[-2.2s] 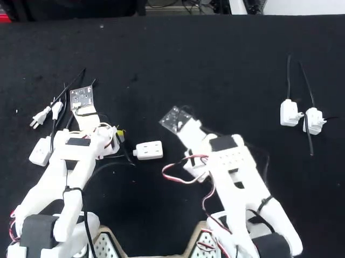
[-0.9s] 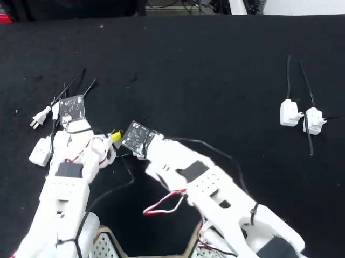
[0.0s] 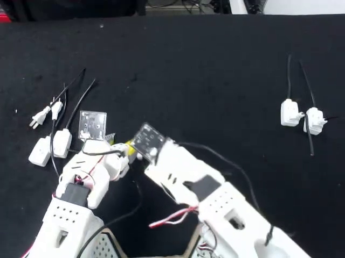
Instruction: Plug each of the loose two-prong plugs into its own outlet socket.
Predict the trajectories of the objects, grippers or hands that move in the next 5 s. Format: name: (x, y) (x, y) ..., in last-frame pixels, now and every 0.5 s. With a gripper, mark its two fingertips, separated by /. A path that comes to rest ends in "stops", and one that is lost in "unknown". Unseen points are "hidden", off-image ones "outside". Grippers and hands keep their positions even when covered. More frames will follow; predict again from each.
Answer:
white two-prong plug with black cord: hidden hidden hidden hidden (162, 141) (164, 144) (167, 148) (162, 145) (157, 146) hidden hidden
left gripper: (138, 139)/(114, 134) (141, 134)/(114, 132) (141, 134)/(114, 132) (141, 135)/(114, 133) (133, 135)/(106, 136) (128, 134)/(102, 137) (126, 133)/(99, 137) (125, 135)/(99, 137) (125, 136)/(99, 137) (114, 134)/(90, 136) (98, 130)/(75, 134)
right gripper: (147, 155)/(154, 148) (146, 155)/(154, 147) (145, 155)/(154, 147) (145, 153)/(154, 146) (154, 148)/(163, 141) (159, 147)/(169, 141) (162, 149)/(172, 145) (157, 147)/(167, 143) (152, 147)/(163, 144) (150, 149)/(160, 143) (148, 153)/(156, 143)

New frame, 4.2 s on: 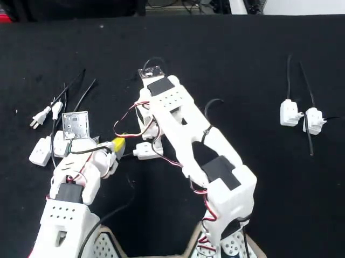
white outlet socket with black cord: (148, 150) (148, 150) (148, 150) (149, 151) (150, 152) hidden hidden hidden hidden (265, 112) (265, 112)
left gripper: (125, 136)/(99, 137) (108, 132)/(84, 135) (91, 128)/(69, 133) (75, 125)/(59, 132) (67, 124)/(59, 131) (69, 124)/(61, 131) (70, 124)/(61, 131) stops
right gripper: (151, 147)/(162, 144) (149, 151)/(158, 143) (147, 154)/(154, 143) (147, 158)/(152, 144) (166, 148)/(174, 137) (214, 124)/(228, 120) (247, 113)/(263, 113) (257, 114)/(273, 115) (255, 97)/(273, 99) (253, 81)/(273, 83) (208, 113)/(225, 109)

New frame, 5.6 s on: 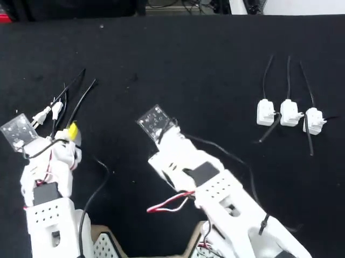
white outlet socket with black cord: hidden hidden (42, 151) (42, 151) (42, 151) (40, 150) (33, 148) (31, 146) (30, 145) hidden hidden
white outlet socket with black cord: (62, 143) (62, 143) (62, 143) (62, 143) (62, 143) (60, 143) (53, 141) stops
white two-prong plug with black cord: (41, 117) hidden (41, 117) (41, 117) (41, 117) (41, 117) (40, 117) (39, 117) (37, 116) (31, 115) (27, 114)
white two-prong plug with black cord: (57, 109) (57, 109) (57, 109) (57, 109) (57, 109) (56, 109) (56, 110) (55, 109) (53, 109) (48, 108) (45, 107)
left gripper: (74, 122)/(64, 130) (61, 113)/(50, 120) (47, 101)/(35, 113) (48, 122)/(33, 131) (50, 141)/(31, 146) (51, 151)/(31, 147) (40, 151)/(25, 143) (37, 153)/(23, 141) (37, 155)/(23, 141) outside (22, 136)/(17, 132)
right gripper: (153, 151)/(168, 141) (152, 154)/(167, 144) (151, 156)/(167, 147) (151, 156)/(167, 147) (151, 156)/(167, 147) (151, 156)/(167, 147) (151, 156)/(167, 147) (151, 156)/(167, 147) (154, 154)/(170, 145) (161, 149)/(178, 140) (172, 143)/(188, 135)

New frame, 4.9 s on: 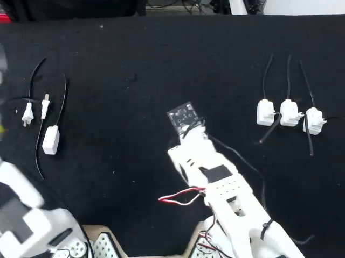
white outlet socket with black cord: hidden (128, 160) (124, 152) (115, 142) (111, 140) (121, 150) (130, 157) (140, 159) (153, 162) (156, 163) (153, 162)
left gripper: (3, 131)/(0, 128) (99, 154)/(86, 149) (131, 156)/(116, 149) (115, 143)/(105, 138) (108, 138)/(99, 136) (126, 152)/(111, 148) (125, 146)/(110, 147) (126, 137)/(113, 142) (143, 138)/(130, 143) (155, 136)/(142, 139) (146, 133)/(129, 139)
right gripper: (170, 143)/(187, 135) (176, 141)/(193, 134) (178, 140)/(195, 133) (178, 140)/(195, 133) (178, 140)/(195, 133) (178, 140)/(195, 133) (178, 140)/(195, 133) (185, 135)/(202, 130) (196, 128)/(214, 125) stops

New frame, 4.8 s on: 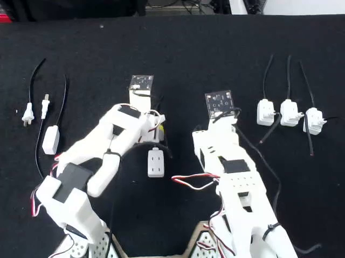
white outlet socket with black cord: (156, 163) (149, 161) (147, 160) (157, 150) stops
left gripper: (162, 134)/(149, 137) (123, 132)/(100, 143) (130, 162)/(115, 165) (164, 159)/(151, 162) (140, 141)/(127, 144) (49, 119)/(32, 125) (36, 110)/(20, 114) (34, 108)/(22, 111) (29, 99)/(20, 102) (40, 93)/(30, 96) (115, 120)/(104, 125)
right gripper: (198, 127)/(217, 124) (197, 127)/(216, 124) (198, 127)/(216, 124) (203, 125)/(222, 123) (203, 125)/(222, 123) (201, 126)/(219, 123) (201, 126)/(219, 123) (201, 126)/(219, 123) (201, 126)/(219, 123) (205, 126)/(224, 124) (229, 127)/(247, 127)

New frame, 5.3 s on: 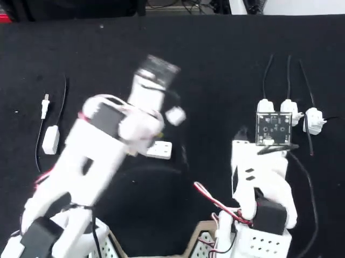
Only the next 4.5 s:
left gripper: (160, 137)/(149, 143) (166, 128)/(148, 137) (149, 128)/(131, 137) (112, 138)/(99, 141) (82, 132)/(74, 140) stops
right gripper: (243, 128)/(261, 129) (239, 136)/(256, 136) (220, 154)/(232, 148) (188, 181)/(190, 166) (189, 192)/(182, 178) (188, 191)/(181, 178) (187, 189)/(182, 177) stops

